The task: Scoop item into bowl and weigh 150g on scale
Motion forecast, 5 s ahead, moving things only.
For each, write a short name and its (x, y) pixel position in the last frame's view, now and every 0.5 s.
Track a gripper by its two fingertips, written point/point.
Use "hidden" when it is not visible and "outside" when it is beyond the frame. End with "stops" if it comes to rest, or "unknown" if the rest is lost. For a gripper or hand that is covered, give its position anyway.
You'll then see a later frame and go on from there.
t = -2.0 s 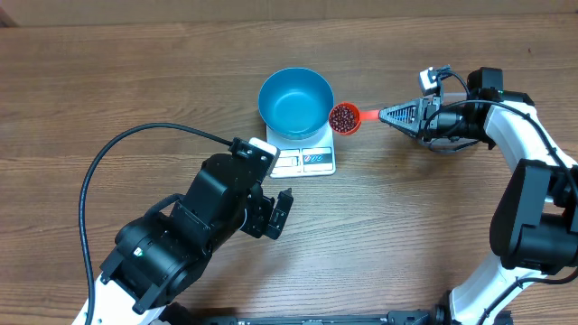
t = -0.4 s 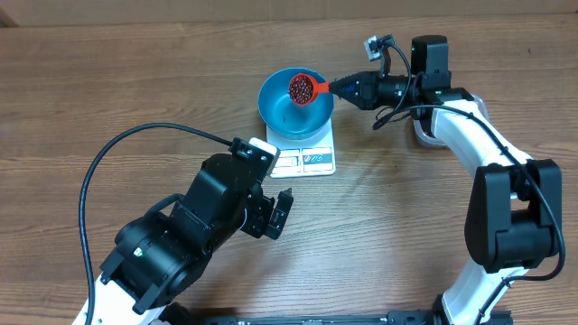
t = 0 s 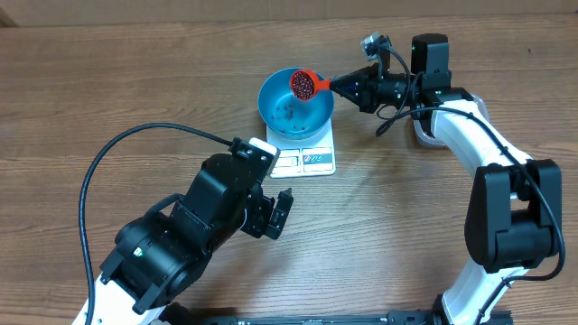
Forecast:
red measuring scoop: (309, 85) (306, 85) (304, 84) (304, 82) (306, 77) (311, 60) (331, 59) (350, 58) (365, 38) (401, 46) (441, 67)
robot's right gripper: (337, 82)/(337, 82) (335, 84)/(335, 84) (334, 86)/(334, 86) (334, 86)/(334, 86) (334, 83)/(334, 83) (347, 61)/(347, 61) (376, 46)/(376, 46) (391, 60)/(391, 60) (409, 47)/(409, 47) (416, 40)/(416, 40) (463, 71)/(463, 71)

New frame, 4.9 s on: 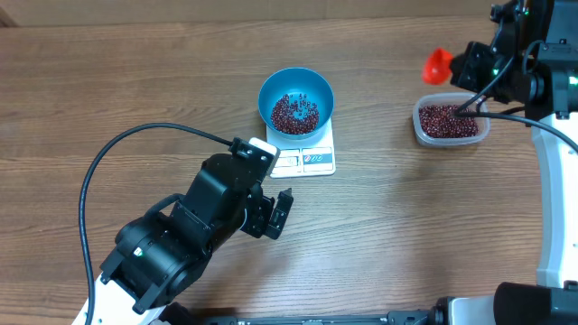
red measuring scoop: (441, 67) hidden (465, 126) (469, 126) (467, 127) (461, 128) (454, 126) (449, 126) stops
robot's right gripper: (456, 68)/(456, 68) (486, 91)/(486, 91) (467, 112)/(467, 112) (472, 111)/(472, 111) (471, 112)/(471, 112) (463, 118)/(463, 118) (456, 119)/(456, 119) (448, 118)/(448, 118) (458, 119)/(458, 119) stops

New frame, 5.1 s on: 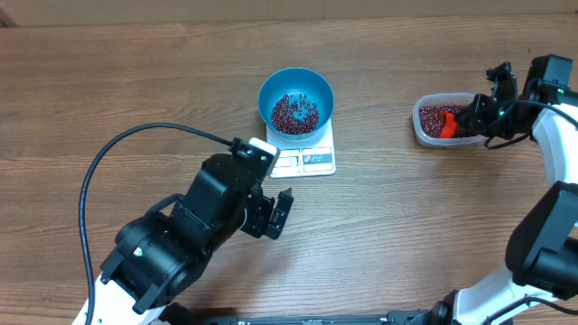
red measuring scoop: (450, 124) (453, 124) (456, 124) (458, 124) (457, 124) (456, 124) (456, 124) (455, 119) (452, 112) (443, 108) (389, 97)
robot's right gripper: (459, 118)/(459, 118) (462, 119)/(462, 119) (477, 127)/(477, 127) (476, 126)/(476, 126) (474, 126)/(474, 126) (470, 124)/(470, 124) (477, 126)/(477, 126) (477, 121)/(477, 121) (481, 116)/(481, 116) (472, 112)/(472, 112) (414, 96)/(414, 96)

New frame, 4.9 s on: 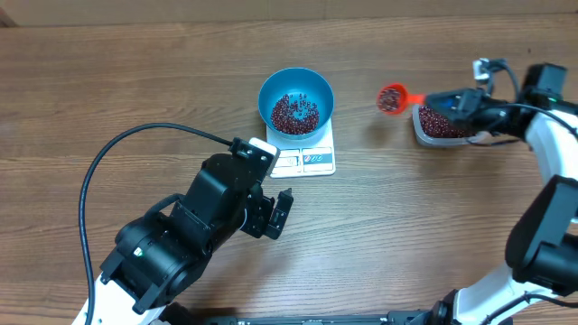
red measuring scoop: (398, 99) (352, 88) (326, 86) (319, 85) (315, 84) (312, 84) (311, 84) (320, 85) (375, 79) (454, 102) hidden
robot's right gripper: (426, 99)/(426, 99) (378, 84)/(378, 84) (355, 83)/(355, 83) (345, 84)/(345, 84) (344, 84)/(344, 84) (343, 84)/(343, 84) (340, 88)/(340, 87) (353, 83)/(353, 83) (404, 70)/(404, 70) (467, 104)/(467, 104) (473, 114)/(473, 114)

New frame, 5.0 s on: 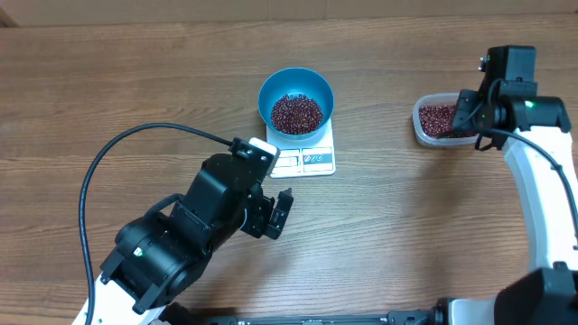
red measuring scoop: hidden (461, 131) (457, 133) (450, 131) (448, 125) stops
robot's right gripper: (473, 114)/(473, 114) (466, 117)/(466, 117) (460, 122)/(460, 122) (450, 118)/(450, 118) (454, 117)/(454, 117) (457, 119)/(457, 119) (450, 118)/(450, 118) (460, 120)/(460, 120) stops

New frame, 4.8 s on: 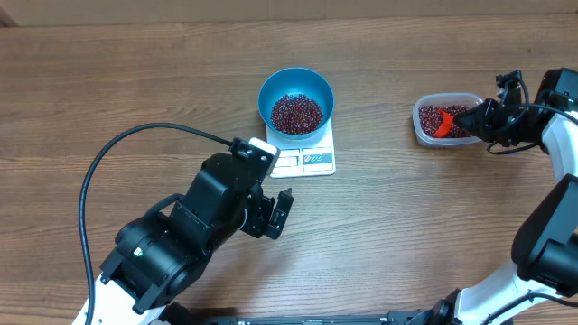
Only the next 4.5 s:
red measuring scoop: (444, 123) (446, 122) (448, 122) (449, 122) (449, 117) (448, 110) (447, 102) (422, 96) (381, 90) (340, 84)
robot's right gripper: (458, 119)/(458, 119) (463, 121)/(463, 121) (462, 122)/(462, 122) (469, 123)/(469, 123) (477, 120)/(477, 120) (478, 117)/(478, 117) (478, 109)/(478, 109) (468, 103)/(468, 103) (417, 90)/(417, 90) (371, 78)/(371, 78)

